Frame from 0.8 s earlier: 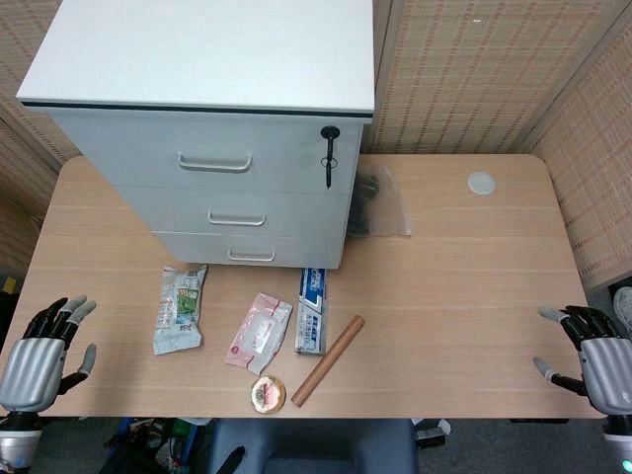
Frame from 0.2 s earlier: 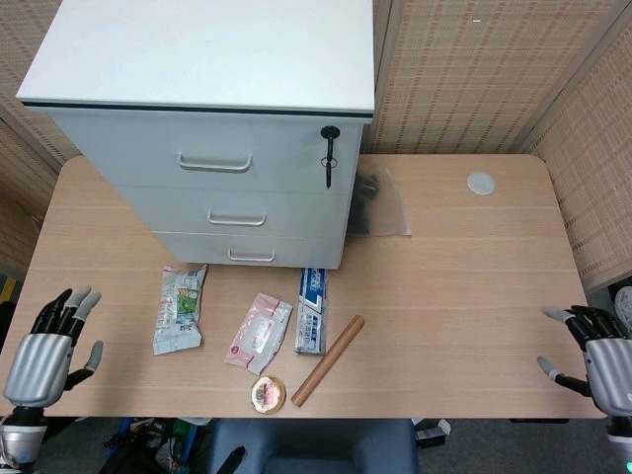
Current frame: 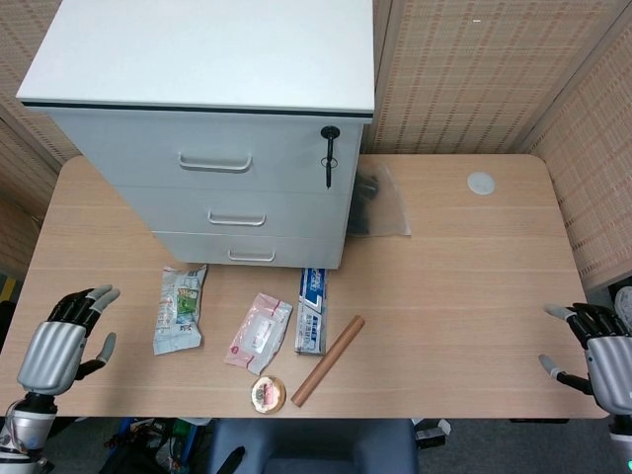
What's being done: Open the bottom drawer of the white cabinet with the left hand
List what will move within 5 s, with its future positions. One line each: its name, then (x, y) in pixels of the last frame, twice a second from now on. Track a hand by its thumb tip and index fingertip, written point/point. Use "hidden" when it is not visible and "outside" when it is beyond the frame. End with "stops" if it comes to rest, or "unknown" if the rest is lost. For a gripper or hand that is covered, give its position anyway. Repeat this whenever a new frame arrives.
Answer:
white drawer with handle: (249, 250) (249, 250) (249, 250) (249, 250) (249, 250) (248, 255) (247, 263) (246, 271) (244, 280) (242, 288) (242, 289)
left robot hand: (113, 334)/(118, 291) (169, 311)/(180, 281) (203, 292)/(222, 264) (220, 282)/(241, 255) (227, 279)/(247, 254) (227, 287)/(247, 264) (221, 302)/(243, 282) (217, 320)/(239, 300) (212, 340)/(236, 318) (208, 355)/(233, 333) (181, 353)/(200, 341)
right robot hand: (541, 356)/(545, 308) (541, 356)/(546, 308) (545, 356)/(549, 307) (552, 356)/(557, 308) (556, 358)/(563, 309) stops

